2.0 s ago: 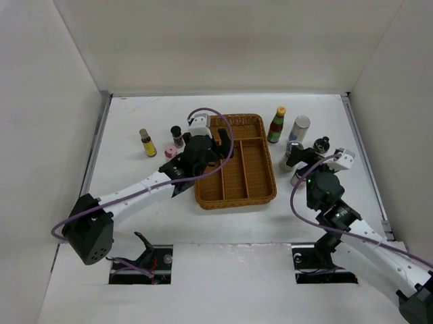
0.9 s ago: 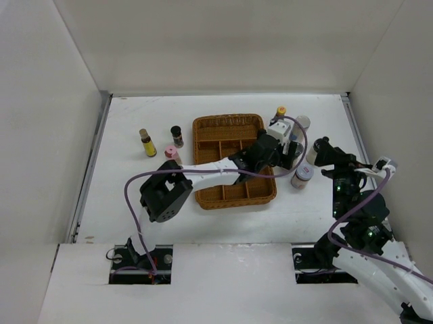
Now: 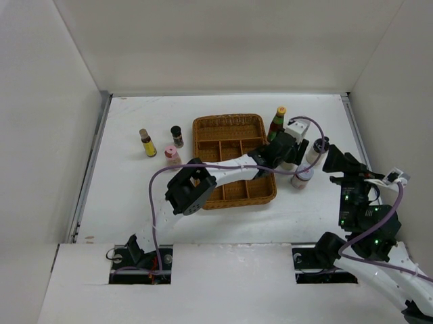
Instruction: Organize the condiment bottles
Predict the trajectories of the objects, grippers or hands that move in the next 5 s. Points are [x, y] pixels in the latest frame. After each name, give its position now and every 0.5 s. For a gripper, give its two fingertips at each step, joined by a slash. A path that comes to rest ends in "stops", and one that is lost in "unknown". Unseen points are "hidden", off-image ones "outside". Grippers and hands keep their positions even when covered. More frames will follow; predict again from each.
glass shaker with dark grey lid: [291, 156] hidden hidden hidden hidden [227, 126] stops
short jar with white lid: [302, 176] [302, 176] [302, 176] [302, 176] [302, 176] [302, 176] [302, 176] [302, 176] [302, 176] [257, 141] [249, 127]
robot's left gripper: [289, 145]/[302, 153] [271, 126]/[286, 132] [206, 108]/[222, 108] [223, 123]/[237, 123] [221, 124]/[244, 125] [202, 127]/[227, 125] [199, 163]/[223, 163] [201, 160]/[225, 161] [202, 161]/[225, 161] [187, 156]/[209, 154] [183, 157]/[205, 153]
robot's right gripper: [332, 144]/[346, 151] [328, 143]/[343, 150] [303, 141]/[321, 146] [296, 141]/[314, 145] [299, 144]/[313, 148] [306, 161]/[326, 172] [293, 159]/[311, 168] [295, 162]/[315, 172] [297, 165]/[313, 172] [250, 129]/[268, 130] [244, 116]/[259, 116]

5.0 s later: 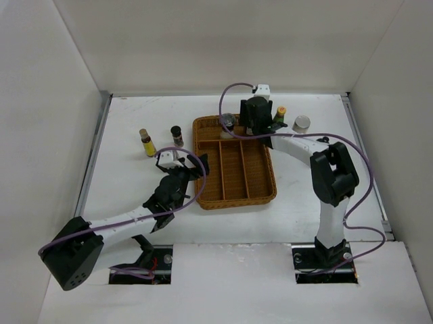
pink-capped spice bottle: hidden hidden [173, 157] [173, 157] [173, 157] [188, 133] [210, 124] hidden [210, 129] stops
robot's left gripper: [183, 157]/[206, 154] [183, 159]/[205, 155] [169, 121]/[189, 113] [161, 148]/[182, 140] [162, 153]/[176, 148] [170, 137]/[182, 133] [202, 119]/[213, 116] [201, 126]/[215, 124] [181, 118]/[200, 111] [168, 136]/[186, 129] [171, 134]/[182, 130]
robot's right gripper: [244, 116]/[260, 116] [239, 123]/[257, 123] [257, 116]/[279, 119] [254, 148]/[275, 149] [250, 149]/[270, 150] [252, 150]/[272, 150] [254, 150]/[274, 150] [255, 149]/[276, 150] [255, 150]/[276, 151] [254, 151]/[274, 152] [252, 152]/[273, 153]

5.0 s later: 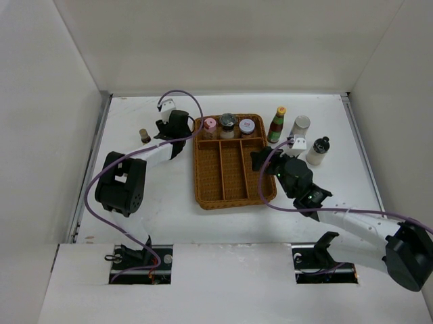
white bottle with black knob cap: [318, 151] [318, 151] [318, 151] [318, 151] [318, 151] [318, 151] hidden hidden hidden hidden [231, 149]
robot's left gripper: [171, 134]/[182, 130] [172, 131]/[181, 128] [198, 132]/[209, 131] [205, 147]/[215, 146] [199, 147]/[219, 145] [192, 142]/[215, 139] [191, 158]/[212, 156] [192, 157]/[213, 155] [191, 157]/[212, 154] [185, 157]/[205, 153] [180, 157]/[200, 153]
robot's right gripper: [252, 152]/[273, 153] [252, 152]/[272, 153] [252, 152]/[272, 153] [261, 151]/[265, 151] [255, 152]/[255, 152] [285, 140]/[294, 143] [311, 142]/[332, 153] [313, 141]/[332, 151] [301, 146]/[317, 151] [244, 136]/[261, 135] [223, 146]/[239, 144]

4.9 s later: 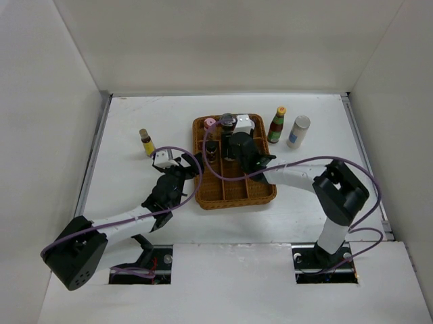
red sauce bottle with green label and yellow cap: [276, 126] [276, 126] [276, 126] [278, 125] [282, 124] [268, 133] [257, 138] [253, 141] stops
robot's right gripper: [223, 144]/[239, 142] [223, 133]/[243, 131] [281, 99]/[295, 102] [274, 107]/[288, 108] [282, 110]/[291, 111] [267, 105]/[277, 105] [251, 124]/[260, 123] [247, 121]/[265, 121] [302, 106]/[315, 111] [297, 115]/[314, 120] [295, 115]/[313, 121]

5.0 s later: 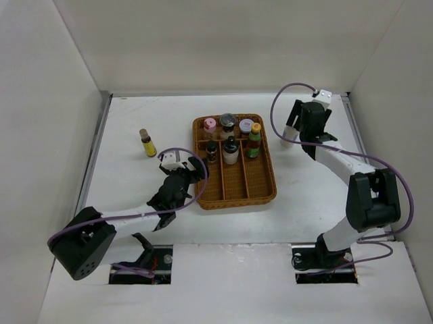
tall white canister with blue label: [292, 132] [290, 132] [290, 136] [271, 154] [258, 165] stops
small yellow-label bottle: [147, 143] [147, 143] [147, 143] [147, 143] [147, 143] [147, 143] hidden hidden [187, 154] [199, 164] hidden
robot's left gripper: [186, 162]/[206, 158] [186, 162]/[206, 158] [186, 162]/[206, 158] [186, 161]/[206, 158] [179, 160]/[199, 155] [152, 146]/[172, 134] [134, 140]/[151, 127] [140, 137]/[146, 133] [158, 134]/[166, 130] [201, 160]/[209, 160] [207, 162]/[215, 162]
robot's right gripper: [294, 116]/[313, 121] [286, 120]/[305, 124] [288, 129]/[303, 132] [261, 148]/[278, 148] [250, 159]/[266, 157] [257, 151]/[279, 150] [263, 155]/[275, 155] [259, 157]/[276, 156] [258, 157]/[279, 157] stops

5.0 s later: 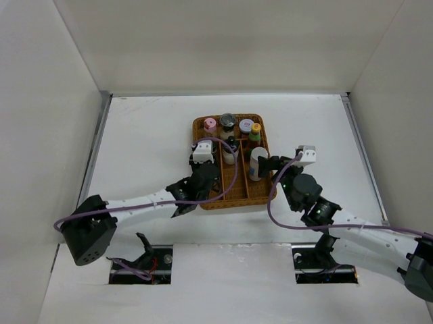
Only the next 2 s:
robot's left gripper: [207, 162]/[215, 163] [208, 169]/[222, 170] [201, 167]/[227, 168] [158, 154]/[184, 145] [152, 166]/[173, 153]
robot's right gripper: [259, 156]/[280, 156] [260, 155]/[281, 155] [260, 155]/[281, 155] [263, 154]/[285, 155] [271, 152]/[292, 156]

